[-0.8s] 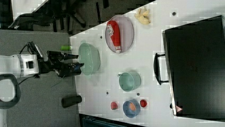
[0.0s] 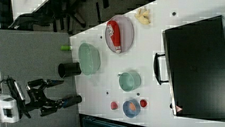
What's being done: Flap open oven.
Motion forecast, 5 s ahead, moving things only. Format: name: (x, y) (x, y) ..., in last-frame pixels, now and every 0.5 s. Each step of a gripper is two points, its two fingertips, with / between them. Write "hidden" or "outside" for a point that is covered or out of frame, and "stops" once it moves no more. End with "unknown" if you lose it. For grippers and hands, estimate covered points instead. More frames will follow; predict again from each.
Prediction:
oven door with black handle: (166, 69) (166, 69) (166, 69) (166, 69) (166, 69) (166, 69) (166, 69) (165, 69) (162, 69) (160, 68) (158, 68)
black robot gripper: (64, 82)/(67, 101) (80, 85)/(82, 93) (99, 84)/(102, 87) (121, 79)/(124, 82) (143, 74)/(146, 76) (154, 72)/(158, 73) (160, 71)/(164, 72) (161, 71)/(164, 71) (155, 70)/(158, 70) (150, 69)/(153, 70) (145, 68)/(147, 68)

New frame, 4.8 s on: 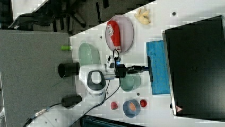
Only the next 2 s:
black robot gripper: (147, 69)/(149, 69) (142, 66)/(145, 66) (137, 62)/(141, 62) (115, 64)/(118, 66) (89, 68)/(91, 72)

